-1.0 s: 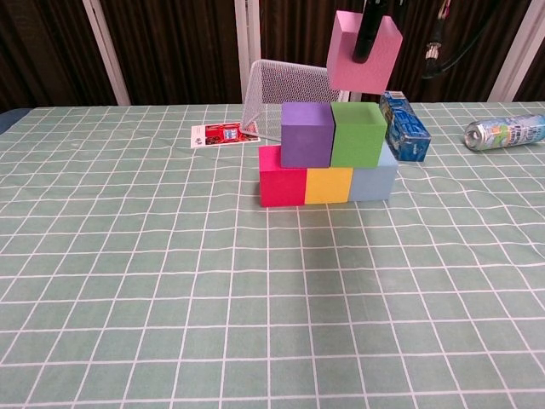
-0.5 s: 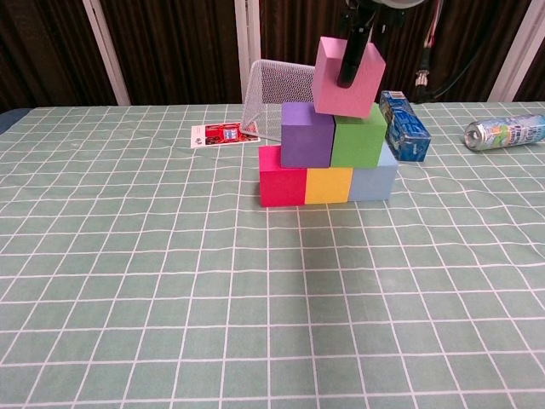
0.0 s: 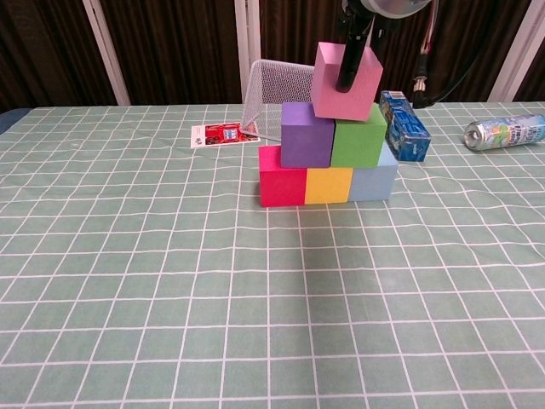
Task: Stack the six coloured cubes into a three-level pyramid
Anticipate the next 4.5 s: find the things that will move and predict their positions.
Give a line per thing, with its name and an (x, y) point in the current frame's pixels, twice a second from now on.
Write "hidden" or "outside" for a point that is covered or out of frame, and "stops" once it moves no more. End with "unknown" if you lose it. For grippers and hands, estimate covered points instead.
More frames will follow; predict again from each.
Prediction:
robot's right hand: (352, 69) (357, 70) (357, 76) (355, 80) (348, 70) (346, 60) (410, 2) outside outside outside

